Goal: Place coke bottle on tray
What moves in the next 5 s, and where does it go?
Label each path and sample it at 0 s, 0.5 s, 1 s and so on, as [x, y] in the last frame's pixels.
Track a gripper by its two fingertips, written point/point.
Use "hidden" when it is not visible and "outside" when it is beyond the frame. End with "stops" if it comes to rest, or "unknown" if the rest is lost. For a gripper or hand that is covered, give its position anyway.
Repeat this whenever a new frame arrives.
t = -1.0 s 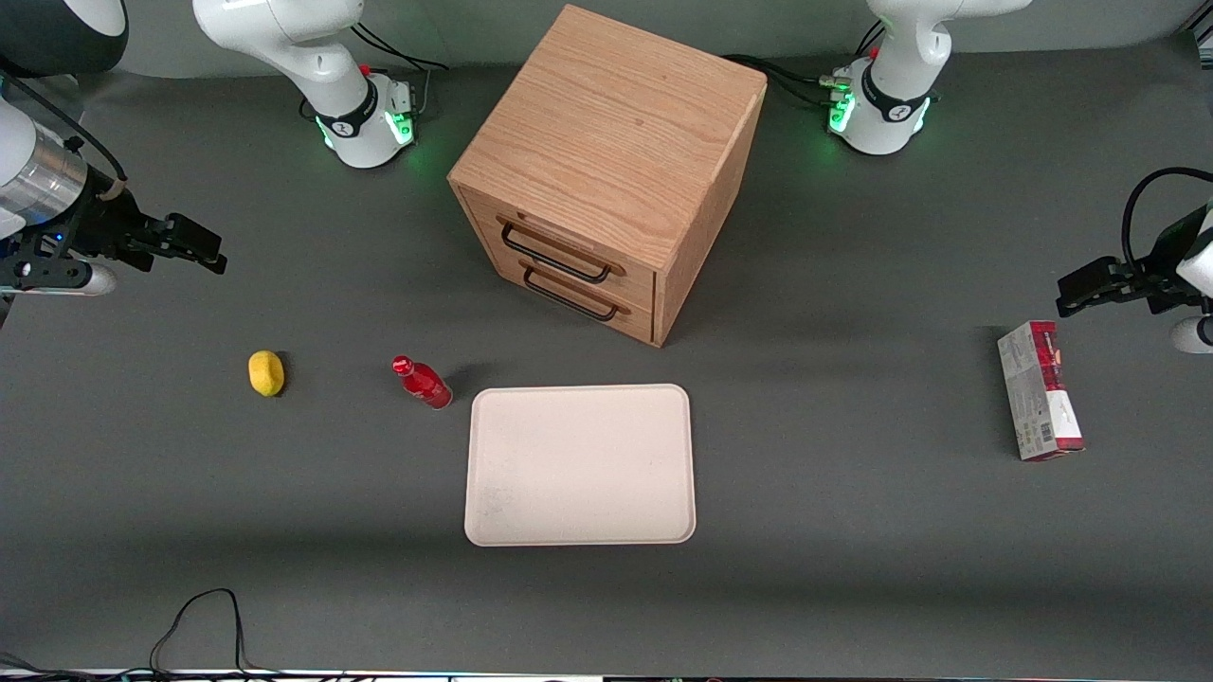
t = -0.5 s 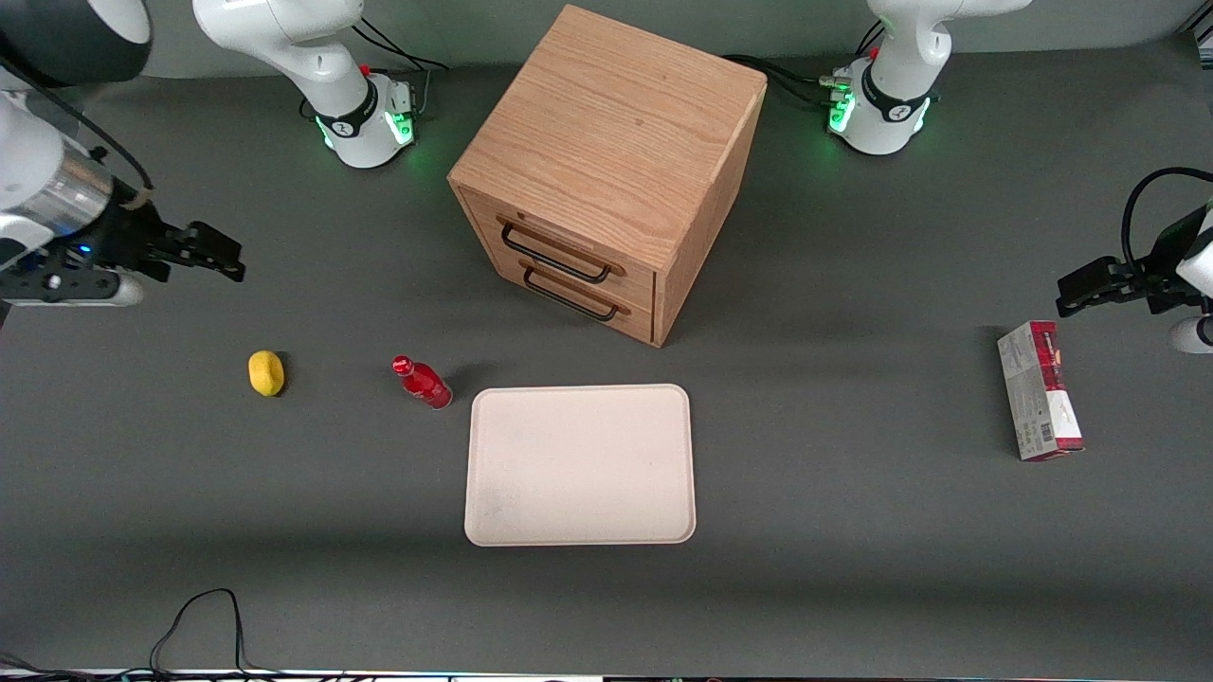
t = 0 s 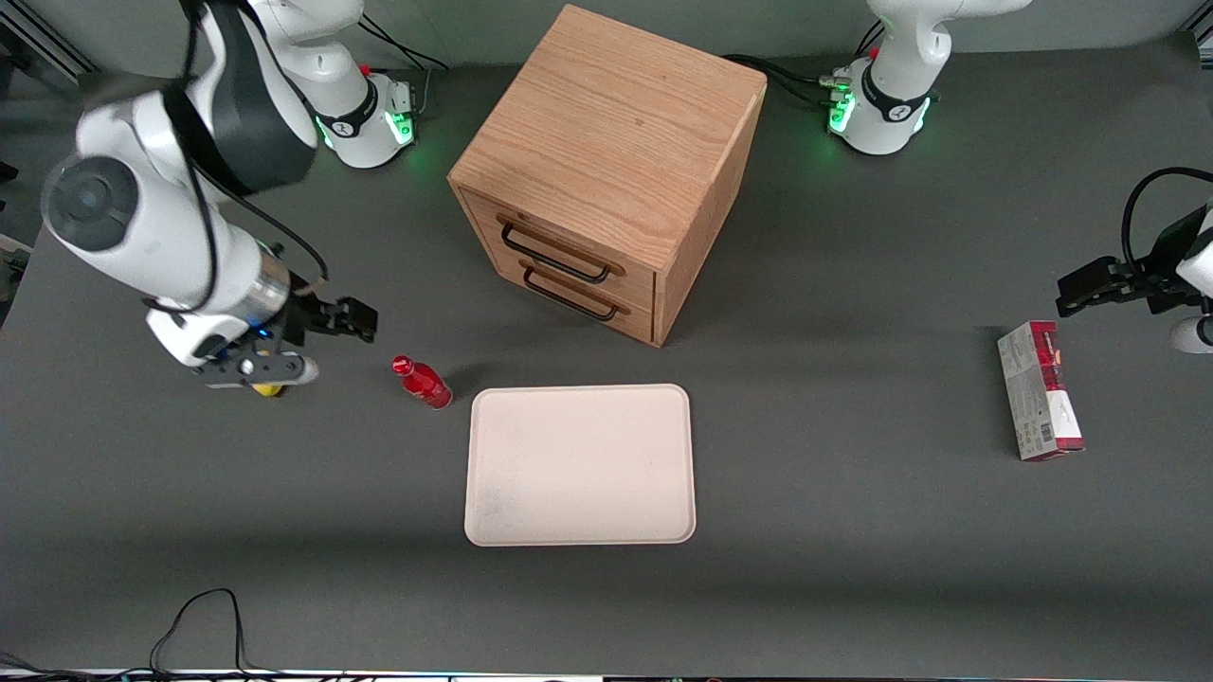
red coke bottle: [423, 383] [423, 383] [424, 386] [426, 389] [419, 398] [381, 394] [386, 419] [429, 449] [472, 478] [491, 492] [489, 491]
gripper: [301, 335]/[365, 332] [368, 370]/[424, 367] [385, 367]/[437, 363] [403, 370]/[424, 368] [394, 381]/[413, 379] [347, 376]/[369, 374] [353, 404]/[377, 401] [441, 463]/[464, 457] [468, 480]/[489, 474] [469, 479]/[489, 473] [460, 487]/[501, 475]

